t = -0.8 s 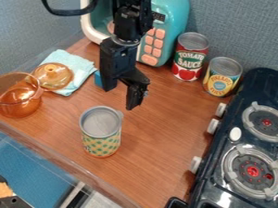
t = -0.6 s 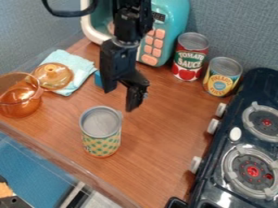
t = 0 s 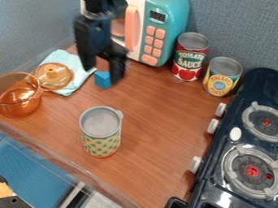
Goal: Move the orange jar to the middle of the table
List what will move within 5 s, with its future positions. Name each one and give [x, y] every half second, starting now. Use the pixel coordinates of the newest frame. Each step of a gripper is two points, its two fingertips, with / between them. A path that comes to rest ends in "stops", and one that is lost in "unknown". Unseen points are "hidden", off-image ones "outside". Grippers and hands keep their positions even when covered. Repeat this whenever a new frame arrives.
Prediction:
orange transparent pot: [17, 94] [17, 94] [17, 94] [17, 94] [17, 94] [16, 94] [21, 84] [45, 61] [116, 59] [155, 68] [159, 76]
black robot gripper: [89, 69]/[115, 83] [26, 63]/[51, 72] [7, 78]/[27, 87] [7, 90]/[24, 104] [14, 100]/[30, 116] [17, 108]/[27, 117] [29, 98]/[33, 102] [58, 73]/[62, 78] [126, 74]/[130, 78] [161, 82]/[165, 87] [163, 89]/[167, 93]

